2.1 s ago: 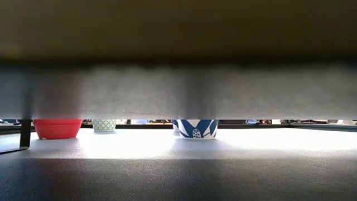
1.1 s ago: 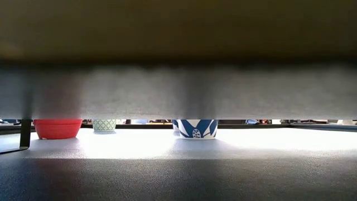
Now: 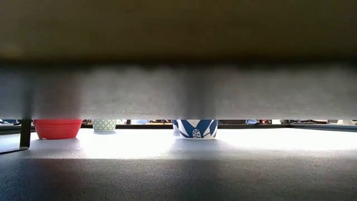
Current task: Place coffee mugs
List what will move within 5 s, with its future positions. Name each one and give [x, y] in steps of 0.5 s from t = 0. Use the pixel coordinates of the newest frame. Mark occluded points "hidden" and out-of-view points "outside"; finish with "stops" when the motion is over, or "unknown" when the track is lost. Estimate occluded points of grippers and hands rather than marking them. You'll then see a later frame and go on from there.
blue and white floral mug: [197, 117] [203, 111] [209, 106] hidden hidden hidden hidden hidden hidden hidden hidden

